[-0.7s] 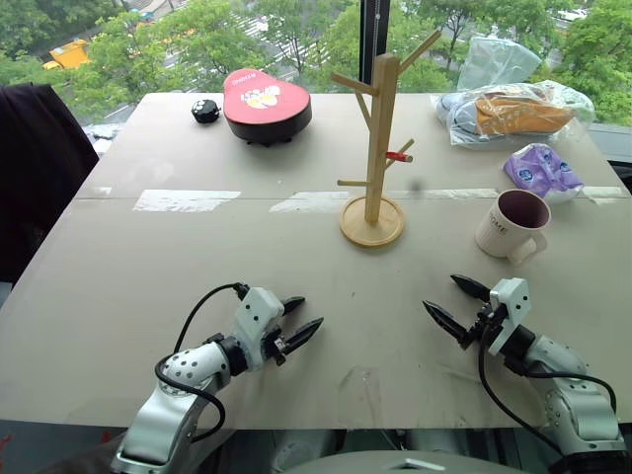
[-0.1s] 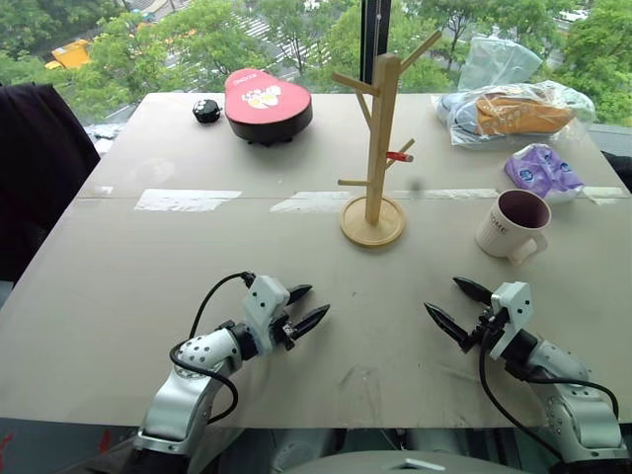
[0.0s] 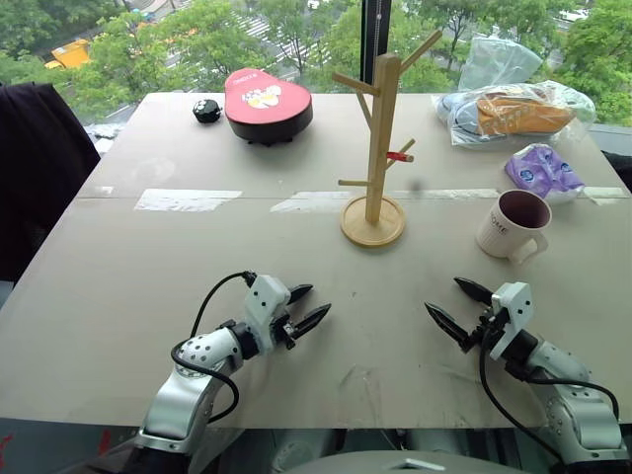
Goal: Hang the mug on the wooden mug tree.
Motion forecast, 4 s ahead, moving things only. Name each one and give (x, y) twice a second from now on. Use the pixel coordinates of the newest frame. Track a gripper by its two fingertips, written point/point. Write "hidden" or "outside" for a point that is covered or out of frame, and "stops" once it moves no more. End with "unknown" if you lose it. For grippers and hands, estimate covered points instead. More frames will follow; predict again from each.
pale pink HOME mug: (512, 226) (509, 223) (505, 220) (500, 234) (463, 221) (421, 204) (397, 192) (391, 190) (387, 188)
left gripper: (314, 285)/(332, 303) (341, 263)/(361, 293) (367, 241)/(390, 282) (371, 235)/(394, 279) (347, 225)/(378, 260) (324, 218)/(358, 250) (312, 211)/(346, 246) (314, 216)/(346, 249) (315, 238)/(346, 268)
right gripper: (425, 302)/(454, 277) (465, 277)/(505, 265) (506, 253)/(556, 253) (512, 250)/(529, 246) (486, 206)/(493, 198) (445, 182)/(449, 175) (420, 172)/(427, 162) (414, 180)/(435, 156) (418, 210)/(446, 179)

